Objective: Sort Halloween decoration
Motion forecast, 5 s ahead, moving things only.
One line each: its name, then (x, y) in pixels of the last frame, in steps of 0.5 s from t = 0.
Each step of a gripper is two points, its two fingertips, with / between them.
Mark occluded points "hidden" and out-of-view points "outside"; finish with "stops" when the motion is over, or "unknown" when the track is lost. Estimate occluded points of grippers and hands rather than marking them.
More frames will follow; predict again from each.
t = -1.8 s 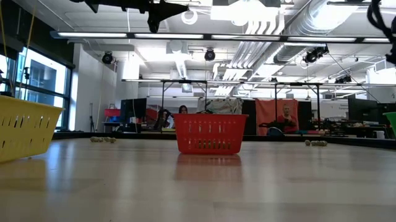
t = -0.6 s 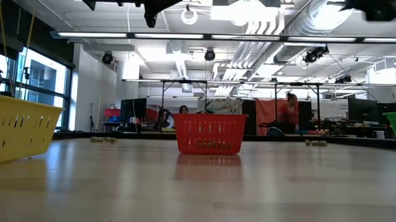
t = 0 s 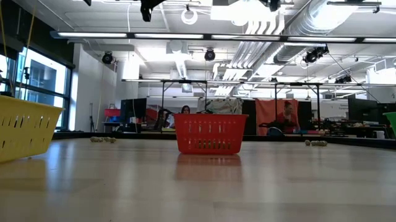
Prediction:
small skull decoration: (113, 140) (113, 140) (113, 140) (113, 140) (113, 140) (113, 140) (113, 140) (113, 140) (114, 137) (119, 130) (145, 85)
robot's left gripper: outside outside (129, 78)/(128, 76) (119, 125)/(110, 125) (117, 137)/(109, 138) (114, 143)/(108, 143) (112, 143)/(107, 143) (111, 143)/(110, 143) (112, 140)/(112, 140) (121, 128)/(121, 128) (145, 90)/(144, 90)
robot's right gripper: outside outside outside/(232, 4) outside/(235, 17) (231, 1)/(235, 20) (231, 1)/(235, 20) (231, 1)/(235, 20) (231, 1)/(235, 20) (231, 3)/(236, 20) (231, 3)/(236, 20) outside/(233, 12)

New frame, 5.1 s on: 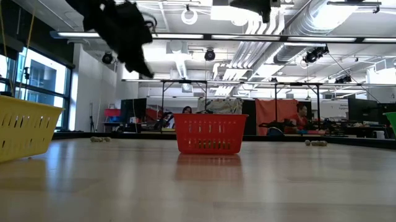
robot's left gripper: (152, 77)/(152, 77) outside outside outside outside outside outside (128, 32)/(134, 22) (173, 44)/(176, 32) (180, 14)/(181, 2) (179, 16)/(181, 2)
robot's right gripper: outside/(230, 5) outside outside outside outside/(217, 2) outside/(217, 5) outside/(217, 6) (226, 17)/(233, 29) (289, 90)/(301, 93) (305, 130)/(308, 129) (308, 145)/(307, 143)

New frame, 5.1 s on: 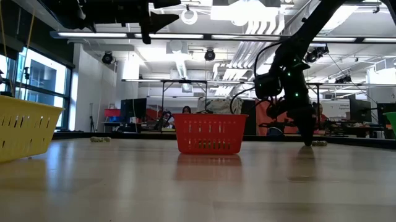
small skull decoration: hidden hidden hidden (262, 115) (238, 84) (210, 23) (204, 15) (201, 13) (201, 12) (202, 12) (204, 15)
robot's left gripper: (179, 16)/(181, 2) (179, 18)/(181, 5) (179, 18)/(181, 5) (178, 19)/(180, 6) (178, 19)/(180, 7) (180, 33)/(183, 24) (191, 18)/(193, 16) (201, 15)/(203, 13) (202, 11)/(203, 12) (207, 13)/(209, 17) (206, 15)/(208, 18)
robot's right gripper: (309, 147)/(309, 145) (310, 149)/(310, 148) (308, 148)/(308, 148) (282, 131)/(282, 131) (237, 85)/(237, 86) (209, 23)/(209, 26) (201, 15)/(202, 19) (199, 11)/(199, 15) (198, 12)/(199, 15) (198, 12)/(199, 15) (199, 16)/(199, 19)

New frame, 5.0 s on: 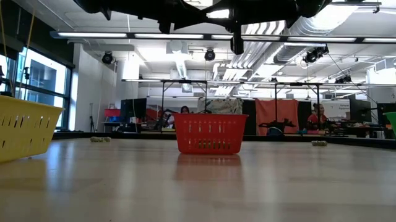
robot's left gripper: (206, 15)/(208, 18) (206, 17)/(207, 18) (206, 18)/(206, 18) (206, 18)/(206, 18) (199, 4)/(199, 4) outside outside outside outside (1, 74)/(15, 57) (144, 23)/(147, 12)
robot's right gripper: (199, 16)/(199, 19) (199, 16)/(199, 19) (199, 12)/(199, 19) (198, 3)/(199, 21) (200, 4)/(201, 21) (205, 9)/(205, 24) (208, 13)/(208, 28) (208, 20)/(209, 35) (208, 21)/(209, 35) (208, 20)/(209, 35) (209, 4)/(207, 20)

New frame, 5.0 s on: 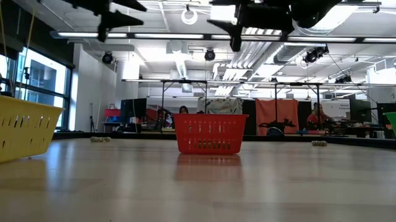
small skull decoration: (107, 139) (107, 139) (107, 139) (107, 139) (107, 139) (107, 139) (107, 139) (107, 139) (107, 139) (119, 117) hidden
robot's left gripper: (144, 23)/(147, 12) (177, 15)/(177, 5) (178, 19)/(179, 10) (139, 86)/(143, 84) (114, 128)/(116, 129) (108, 137)/(109, 139) (108, 140)/(109, 141) (108, 141)/(108, 141) (107, 141)/(107, 141) (120, 117)/(120, 117) (149, 35)/(149, 34)
robot's right gripper: (209, 4)/(207, 20) outside outside outside outside outside outside/(199, 2) outside/(199, 2) outside/(199, 2) outside/(199, 2) outside

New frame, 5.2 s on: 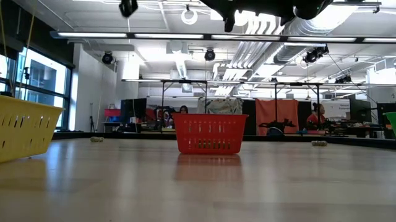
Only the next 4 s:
robot's right gripper: outside outside outside outside outside outside/(199, 4) outside/(199, 6) outside/(200, 12) outside/(200, 12)

